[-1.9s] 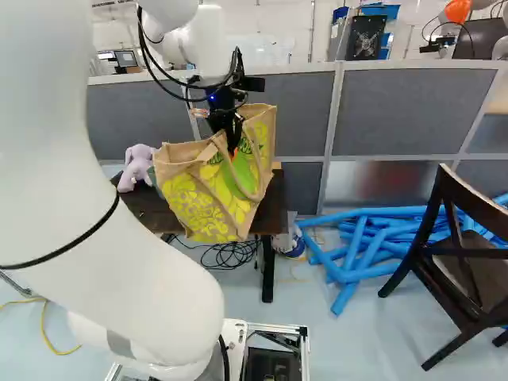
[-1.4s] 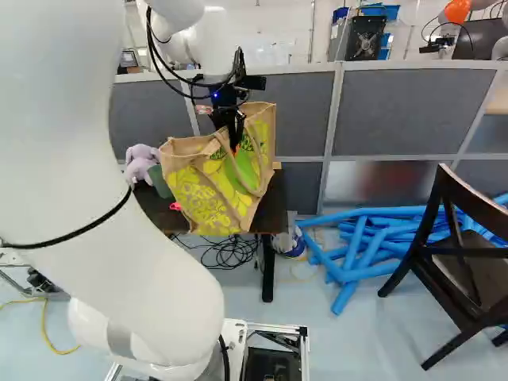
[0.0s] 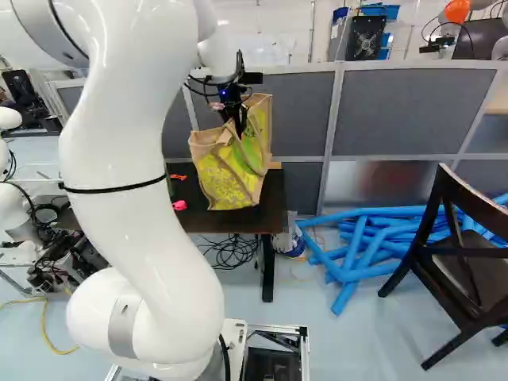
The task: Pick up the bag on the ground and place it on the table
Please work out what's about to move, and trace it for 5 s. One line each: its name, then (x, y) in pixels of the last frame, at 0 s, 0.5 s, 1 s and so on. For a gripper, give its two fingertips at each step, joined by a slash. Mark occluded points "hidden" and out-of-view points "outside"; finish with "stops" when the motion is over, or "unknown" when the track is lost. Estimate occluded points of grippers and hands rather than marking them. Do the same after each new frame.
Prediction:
yellow-green burlap tote bag: (233, 157) (234, 164) (236, 166) (238, 169) (240, 173) stops
black gripper with orange fingertips: (239, 141)/(242, 139) (240, 146)/(244, 144) (243, 147)/(246, 146) (245, 149)/(248, 147) (234, 152)/(255, 151) (229, 153)/(259, 153) (228, 147)/(259, 147) (225, 142)/(257, 141) (221, 137)/(255, 136) (217, 133)/(253, 130) (217, 131)/(253, 129)

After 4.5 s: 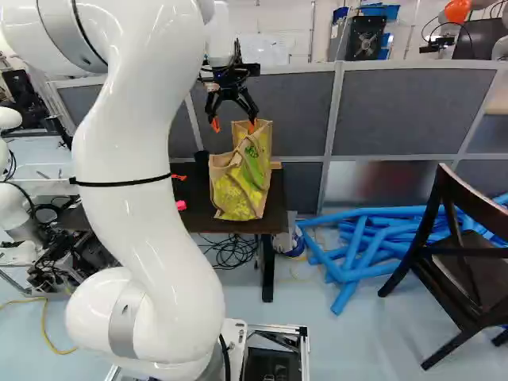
yellow-green burlap tote bag: (240, 175) (241, 174) (241, 173) (242, 171) (245, 165) (248, 160) (250, 154) (252, 149) (254, 145) stops

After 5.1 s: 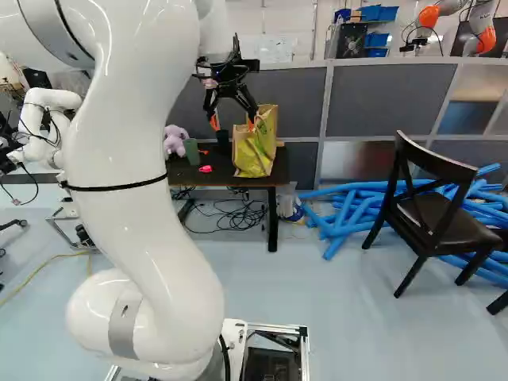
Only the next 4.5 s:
black gripper with orange fingertips: (216, 130)/(252, 129) (217, 133)/(253, 132) (218, 138)/(254, 137) (220, 143)/(256, 144) (222, 150)/(257, 151) (224, 157)/(259, 160) (224, 163)/(259, 167) (223, 169)/(258, 173) (222, 174)/(257, 179) (221, 178)/(256, 183)

